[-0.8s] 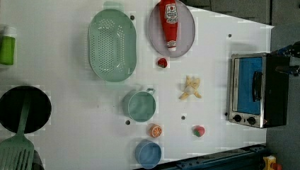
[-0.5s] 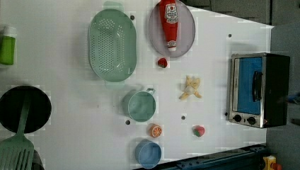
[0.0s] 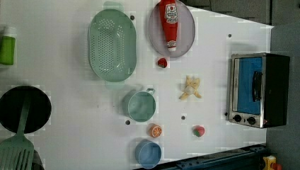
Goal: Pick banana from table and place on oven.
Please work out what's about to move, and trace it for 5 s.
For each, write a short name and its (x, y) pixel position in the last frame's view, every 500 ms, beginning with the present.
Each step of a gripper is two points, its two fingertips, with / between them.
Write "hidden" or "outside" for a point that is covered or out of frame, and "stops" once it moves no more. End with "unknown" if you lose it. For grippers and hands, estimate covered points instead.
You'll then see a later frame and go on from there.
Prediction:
peeled toy banana: (191, 88) (191, 88) (191, 88) (192, 88) (194, 88) (199, 85) (205, 82) (233, 81) (246, 83) (239, 90) (226, 104)
black robot gripper: outside (243, 86)/(255, 106) (211, 87)/(224, 103) (193, 90)/(206, 105) (184, 92)/(194, 103) (188, 91)/(195, 98) (197, 89)/(201, 93) (234, 85)/(237, 89) (271, 82)/(275, 87) (289, 83)/(291, 89) (287, 90)/(289, 94)

